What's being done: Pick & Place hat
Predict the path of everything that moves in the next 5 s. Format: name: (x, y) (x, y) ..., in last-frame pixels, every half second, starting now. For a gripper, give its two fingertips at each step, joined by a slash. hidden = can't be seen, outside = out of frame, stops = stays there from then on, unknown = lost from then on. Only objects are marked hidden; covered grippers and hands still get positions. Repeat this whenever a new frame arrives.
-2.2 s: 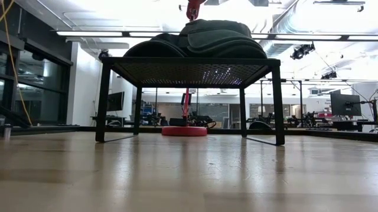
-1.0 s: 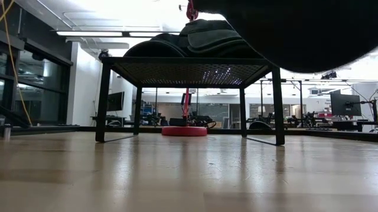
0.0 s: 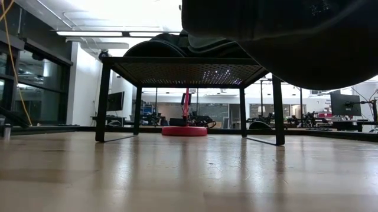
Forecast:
dark navy baseball cap: (292, 32) (286, 28) (280, 25) (279, 19) (307, 9) (238, 2) (154, 1) (137, 2) (141, 8) (153, 10) (156, 15)

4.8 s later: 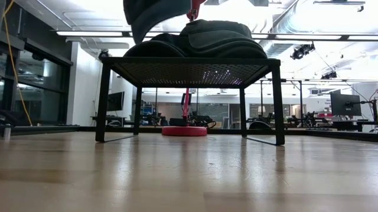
dark navy baseball cap: (155, 8) (156, 22) (166, 25) (169, 26) (170, 27) (171, 27) stops
dark green baseball cap: (216, 35) (217, 35) (220, 36) (221, 37) (222, 38) stops
robot's left gripper: outside outside (170, 8)/(169, 7) (175, 25)/(174, 25) (180, 27)/(179, 27) (180, 27)/(179, 27) (179, 28)/(179, 27) (179, 30)/(175, 27) (172, 7)/(171, 6) outside outside
robot's right gripper: outside outside outside outside outside (176, 7)/(181, 13) (178, 19)/(183, 24) (179, 21)/(184, 27) (179, 21)/(184, 27) (179, 17)/(184, 23) outside/(192, 5)

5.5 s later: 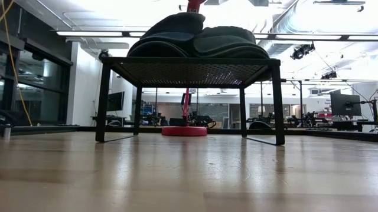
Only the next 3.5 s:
robot's left gripper: outside outside outside (107, 28)/(103, 14) (113, 51)/(111, 40) (110, 62)/(109, 50) (110, 62)/(109, 51) (110, 65)/(111, 56)
robot's right gripper: outside outside outside outside/(293, 11) (299, 20)/(291, 33) (296, 39)/(289, 52) (295, 48)/(288, 59) (291, 51)/(285, 60)

